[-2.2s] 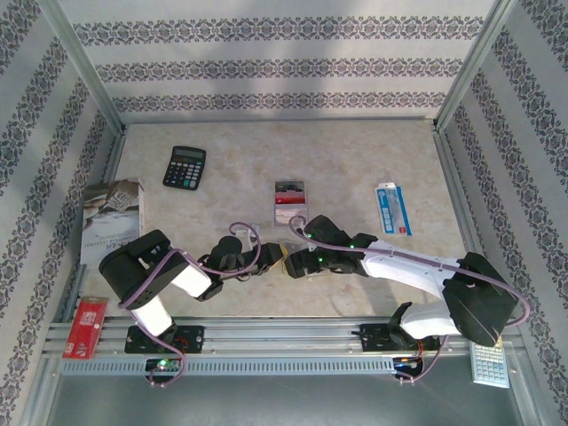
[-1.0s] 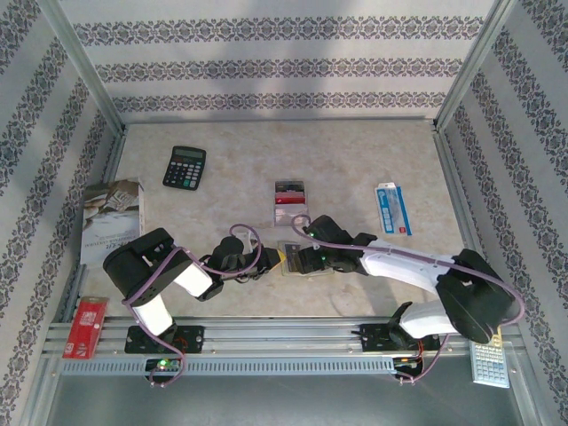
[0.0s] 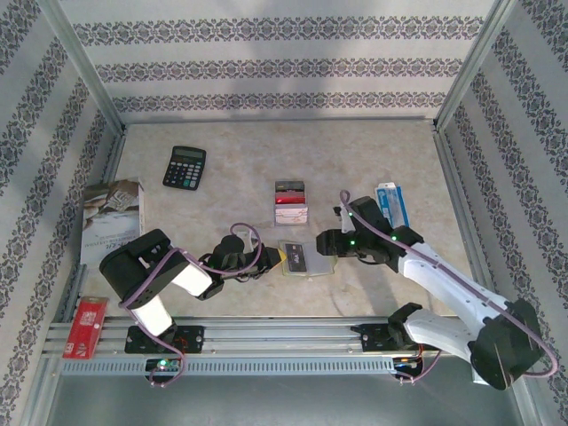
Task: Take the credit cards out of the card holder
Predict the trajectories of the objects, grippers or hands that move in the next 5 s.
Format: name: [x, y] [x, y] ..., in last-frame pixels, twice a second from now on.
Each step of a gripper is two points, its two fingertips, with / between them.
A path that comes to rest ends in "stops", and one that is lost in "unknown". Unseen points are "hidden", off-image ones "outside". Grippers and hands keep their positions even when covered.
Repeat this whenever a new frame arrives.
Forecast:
robot's right gripper: [316, 245]/[330, 244] [294, 258]/[302, 260] [298, 260]/[305, 261] [294, 261]/[301, 262] stops

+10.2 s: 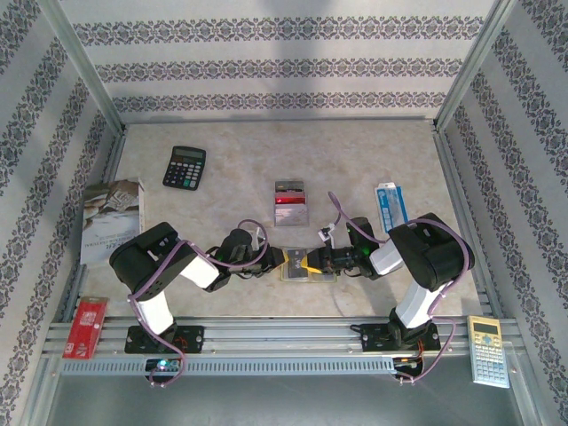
black VIP credit card: [297, 264] [297, 264] [298, 264] [301, 264] [304, 263] [311, 254] [316, 243] [307, 229] [298, 244] stops
robot's left gripper: [288, 258]/[289, 257] [288, 258]/[288, 258] [287, 259]/[288, 258] [286, 259]/[287, 259] [285, 259]/[286, 259] [284, 257]/[285, 257] [263, 247]/[274, 243] [252, 216]/[264, 232] [272, 225]/[275, 247] [290, 242]/[289, 256] [290, 244]/[290, 244]
robot's right gripper: [300, 265]/[301, 266] [300, 265]/[301, 266] [303, 266]/[303, 266] [305, 266]/[305, 266] [308, 264]/[309, 265] [315, 263]/[315, 263] [323, 246]/[323, 246] [313, 229]/[313, 229] [308, 247]/[308, 246] [304, 245]/[304, 245] [308, 248]/[309, 233]

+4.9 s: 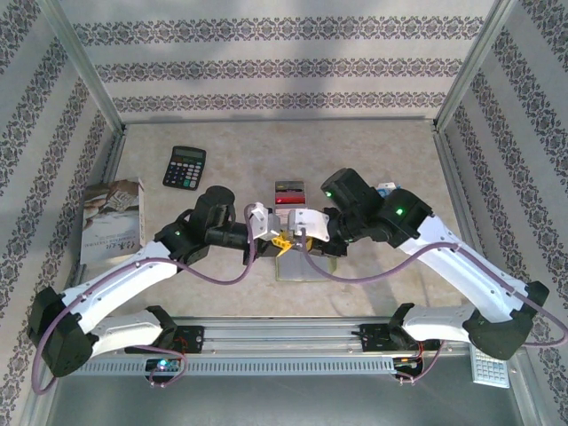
black VIP credit card: [296, 243] [300, 239] [300, 234] [299, 234] [297, 228] [293, 205] [289, 181] [287, 177] [287, 182] stops
robot's left gripper: [291, 245]/[291, 246] [288, 241]/[288, 242] [288, 236]/[289, 237] [288, 236]/[289, 237] [285, 229]/[287, 245] [230, 219]/[247, 245] [210, 225]/[238, 250] [200, 225]/[230, 246] stops
robot's right gripper: [305, 248]/[305, 240] [317, 252]/[318, 224] [304, 245]/[304, 225] [301, 241]/[301, 229] [301, 235]/[301, 234] [302, 208]/[302, 207] [295, 176]/[295, 176] [289, 173]/[289, 172] [289, 178]/[289, 178] stops

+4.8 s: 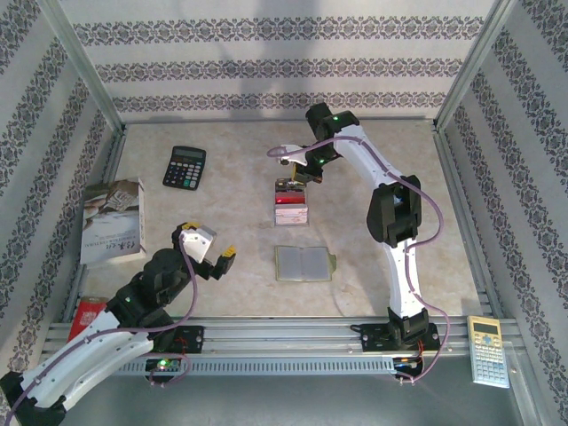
robot's left gripper: [201, 227]/[231, 246] [202, 225]/[232, 245] [204, 224]/[234, 244] [206, 223]/[236, 243] [206, 223]/[236, 242] [206, 224]/[236, 241] [199, 223]/[231, 235] [179, 213]/[214, 218] [146, 212]/[181, 208] [153, 214]/[184, 211] [161, 198]/[192, 199]
robot's right gripper: [292, 180]/[292, 179] [293, 181]/[293, 180] [292, 182]/[292, 182] [294, 182]/[294, 179] [293, 180]/[293, 177] [293, 167]/[296, 158] [307, 164]/[320, 150] [349, 187]/[379, 176] [377, 209]/[408, 211] [371, 198]/[402, 200] [361, 196]/[391, 193]

